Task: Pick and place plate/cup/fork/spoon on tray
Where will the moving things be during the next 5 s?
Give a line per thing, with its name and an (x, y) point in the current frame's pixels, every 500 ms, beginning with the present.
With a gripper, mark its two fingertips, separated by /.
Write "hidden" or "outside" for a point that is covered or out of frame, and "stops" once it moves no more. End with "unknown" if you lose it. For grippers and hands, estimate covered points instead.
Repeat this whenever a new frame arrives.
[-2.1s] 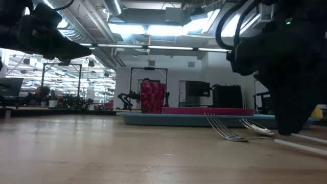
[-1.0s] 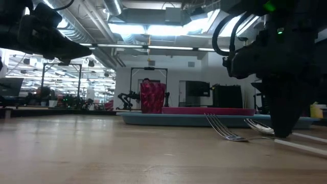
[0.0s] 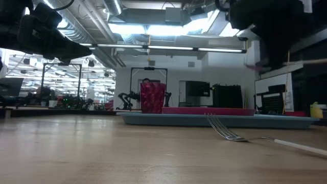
metal spoon with white and orange handle: (289, 64) (273, 81) (266, 104) (266, 113) (266, 114) hidden hidden hidden hidden hidden hidden
robot's right gripper: (279, 71)/(279, 71) (258, 78)/(258, 78) (258, 110)/(258, 110) (266, 118)/(267, 118) (263, 118)/(266, 118) (261, 118)/(267, 118) (238, 88)/(243, 90) (238, 78)/(244, 81) (257, 96)/(262, 97) (254, 118)/(263, 119) (247, 125)/(257, 126)

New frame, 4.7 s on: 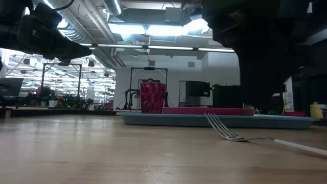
metal fork with white and orange handle: (269, 139) (269, 139) (269, 138) (272, 122) (272, 65) (262, 78) (258, 101) (254, 110) (252, 112) (253, 112) hidden
robot's right gripper: (246, 105)/(255, 108) (251, 131)/(261, 132) (259, 145)/(266, 144) (268, 138)/(268, 138) (257, 63)/(257, 63) (256, 76)/(256, 76) (250, 100)/(250, 100) (249, 115)/(249, 115) (249, 117)/(252, 117) stops

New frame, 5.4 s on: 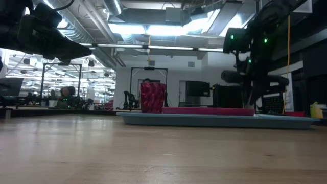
robot's right gripper: (245, 109)/(251, 109) (214, 66)/(217, 69) (201, 45)/(200, 48) (236, 44)/(233, 49) (250, 23)/(247, 29) outside outside/(271, 5) (270, 16)/(265, 21) (261, 44)/(258, 47) (260, 49)/(257, 52) (260, 49)/(257, 52)

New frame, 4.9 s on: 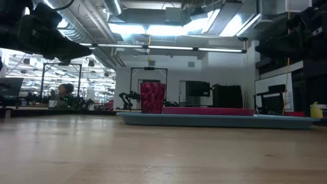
robot's left gripper: (91, 52)/(89, 50) (90, 42)/(88, 40) (84, 41)/(81, 38) (83, 41)/(80, 39) (79, 38)/(74, 35) (79, 38)/(75, 35) (79, 38)/(75, 35) (77, 48)/(72, 46) (89, 62)/(87, 61) (89, 67)/(88, 66) (91, 62)/(90, 61)

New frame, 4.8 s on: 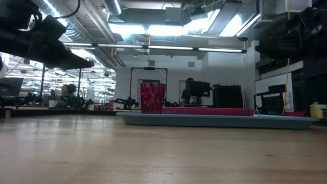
robot's left gripper: (91, 66)/(90, 66) (92, 59)/(91, 58) (90, 54)/(88, 53) (89, 62)/(86, 61) (88, 55)/(85, 54) stops

